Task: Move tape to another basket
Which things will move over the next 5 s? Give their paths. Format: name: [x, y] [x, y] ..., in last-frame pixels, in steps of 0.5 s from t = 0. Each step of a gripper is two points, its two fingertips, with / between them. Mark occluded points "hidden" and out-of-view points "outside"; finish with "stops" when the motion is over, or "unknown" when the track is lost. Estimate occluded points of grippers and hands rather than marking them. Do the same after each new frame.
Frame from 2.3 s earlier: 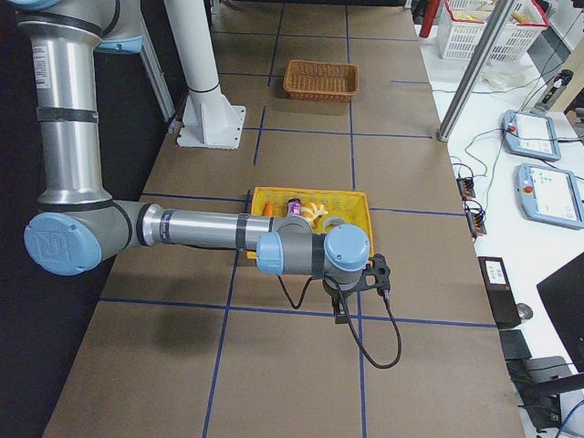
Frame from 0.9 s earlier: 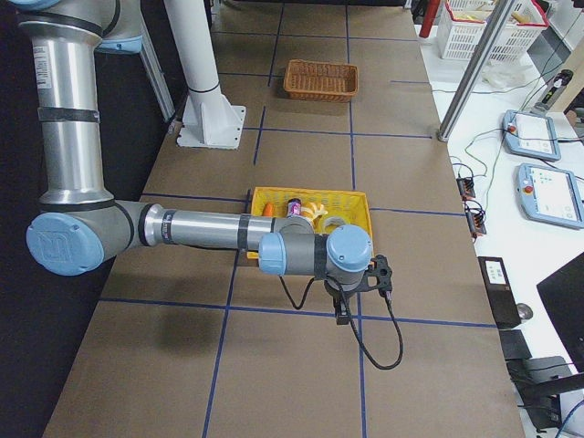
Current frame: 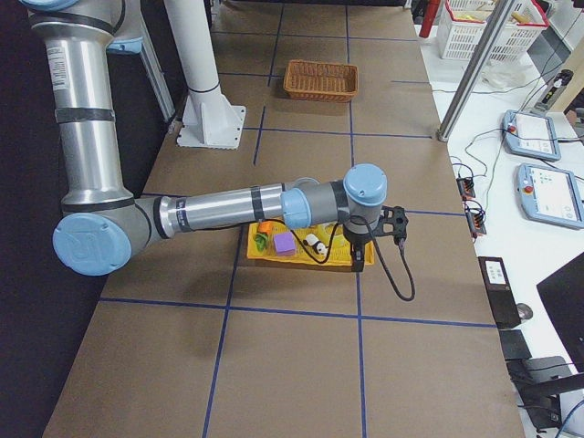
yellow tape roll: [335, 225] [335, 225] [335, 225] [335, 225] [335, 225] [335, 225] [339, 219] [340, 200] [340, 176] [340, 151] [332, 127]
robot's left gripper: outside outside outside outside outside outside outside outside outside [345, 3]/[346, 9] [346, 27]/[350, 29]
robot's right gripper: [354, 237]/[355, 267] [348, 218]/[351, 244] [341, 223]/[347, 246] [338, 226]/[344, 248] [339, 230]/[344, 251] [339, 238]/[341, 248] [343, 237]/[345, 242] [351, 218]/[352, 224] [350, 195]/[351, 202] [342, 170]/[342, 176] [332, 139]/[331, 144]

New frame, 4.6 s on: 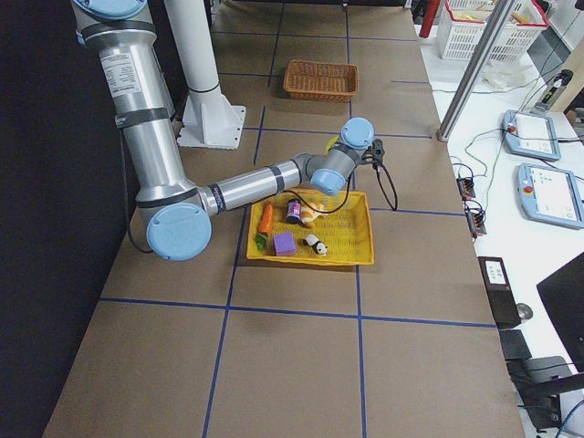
yellow tape roll: [340, 148] [330, 123] [321, 99] [310, 75] [295, 58] [289, 51] [286, 48] [284, 46] stops
robot's left gripper: [345, 7]/[346, 12] [346, 29]/[350, 31] [336, 38]/[343, 36] [321, 39]/[331, 29] [313, 34]/[325, 18] [302, 34]/[315, 17] [295, 38]/[308, 21] [292, 40]/[305, 23] [288, 42]/[301, 25] [288, 42]/[299, 26] [290, 40]/[295, 33]
robot's right gripper: [340, 165]/[340, 171] [330, 135]/[329, 140] [319, 110]/[318, 116] [308, 87]/[308, 93] [292, 66]/[291, 72] [287, 60]/[286, 65] [284, 58]/[283, 63] [282, 57]/[281, 62] [282, 56]/[281, 61] [282, 56]/[281, 61] [282, 51]/[279, 66]

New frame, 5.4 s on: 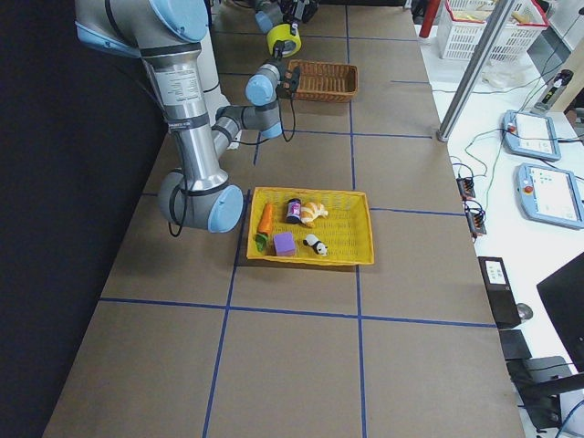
yellow tape roll: [284, 40] [292, 38] [300, 37] [308, 40] [314, 49] [320, 58] [322, 68] [323, 78] stops
robot's left gripper: [290, 38]/[293, 34] [296, 29]/[299, 24] [305, 30]/[309, 26] [315, 44]/[317, 42] [320, 54]/[322, 55] [324, 66]/[325, 68] [321, 77]/[322, 79] [321, 71]/[323, 78] [333, 42]/[333, 52] [346, 11]/[344, 20] outside/[340, 4]
robot's right gripper: [282, 47]/[278, 71] [283, 46]/[278, 70] [288, 48]/[284, 72] [306, 72]/[303, 97] [318, 114]/[316, 136] [338, 153]/[340, 173] [361, 187]/[370, 209] [368, 211]/[379, 236] [356, 243]/[367, 272] [331, 281]/[340, 314] [328, 279]/[336, 312]

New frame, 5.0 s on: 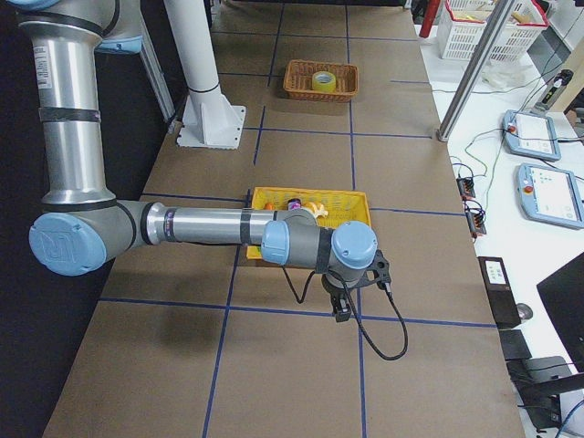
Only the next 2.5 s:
robot's left gripper: outside/[340, 4] outside outside stops

